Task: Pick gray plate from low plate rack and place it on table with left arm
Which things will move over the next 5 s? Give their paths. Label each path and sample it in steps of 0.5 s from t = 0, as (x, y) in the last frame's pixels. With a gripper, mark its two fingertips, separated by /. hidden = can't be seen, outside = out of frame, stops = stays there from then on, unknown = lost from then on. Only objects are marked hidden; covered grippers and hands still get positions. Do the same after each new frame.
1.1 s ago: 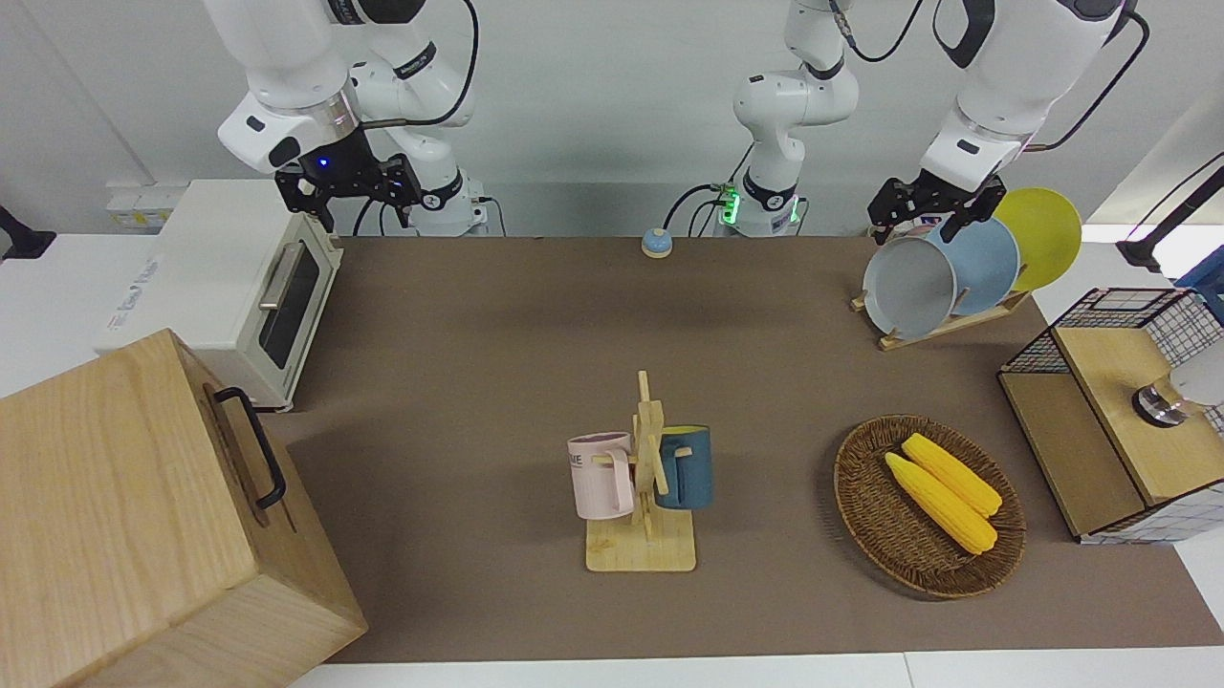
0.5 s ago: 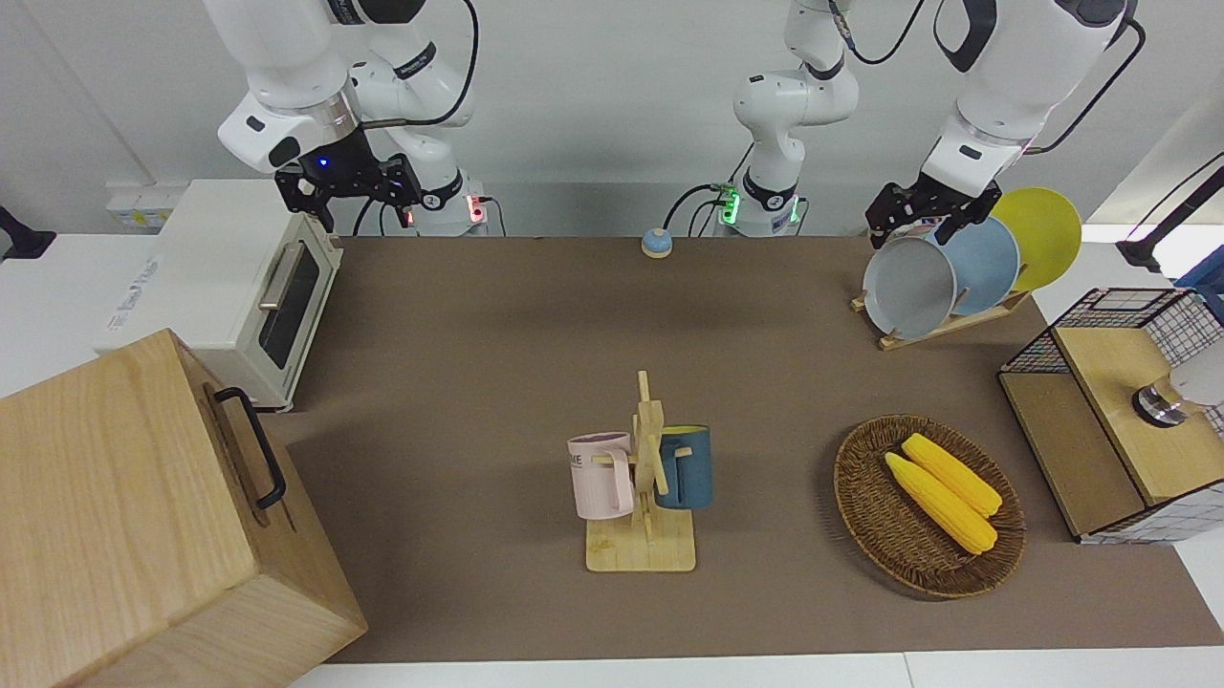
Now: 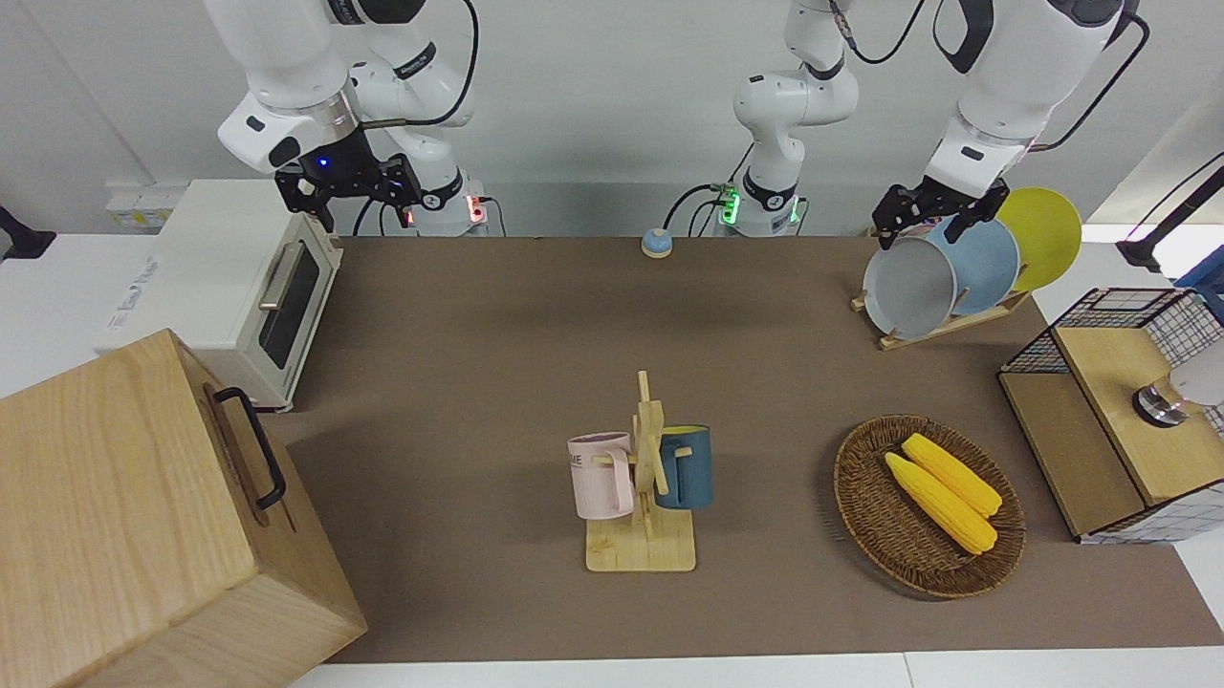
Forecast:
gray plate: (908, 289) (908, 289) (908, 289) (908, 289) (908, 289) (908, 289) (909, 288) (910, 287) (911, 286) (918, 273) (926, 253)
robot's left gripper: (886, 245)/(946, 239) (915, 231)/(978, 216) (926, 236)/(987, 219) (932, 257)/(987, 241) (923, 274)/(973, 261) (919, 271)/(957, 261) (935, 266)/(944, 264) (937, 265)/(944, 263) (937, 265)/(944, 263) (942, 255)/(949, 253) (955, 229)/(962, 227)

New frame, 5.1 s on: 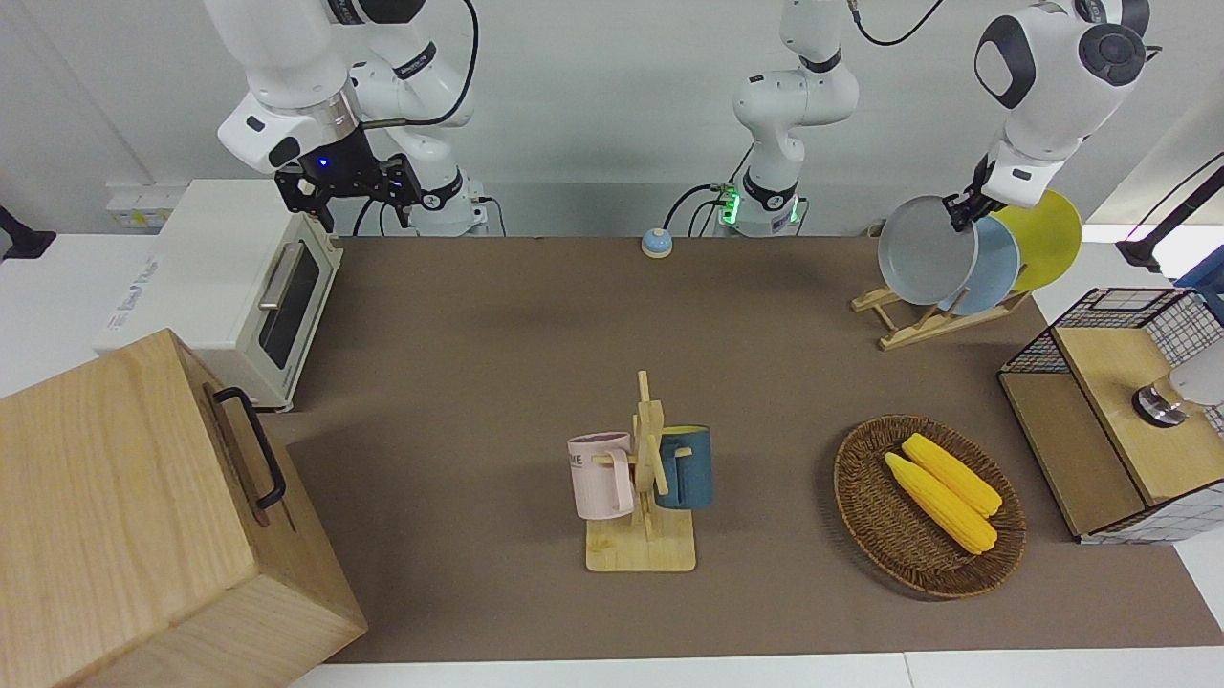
gray plate: (928, 250) (934, 230) (908, 235) (868, 267) (834, 292) (817, 301) (808, 307) (803, 312) (798, 317) (799, 331) (799, 331)
robot's left gripper: (957, 225)/(964, 223) (966, 203)/(973, 201) (940, 209)/(947, 207) (901, 242)/(908, 240) (855, 272)/(862, 271) (843, 282)/(849, 280) (837, 286)/(842, 285) (832, 291)/(838, 290) (825, 293)/(843, 289) (817, 294)/(855, 284) (840, 282)/(889, 272)

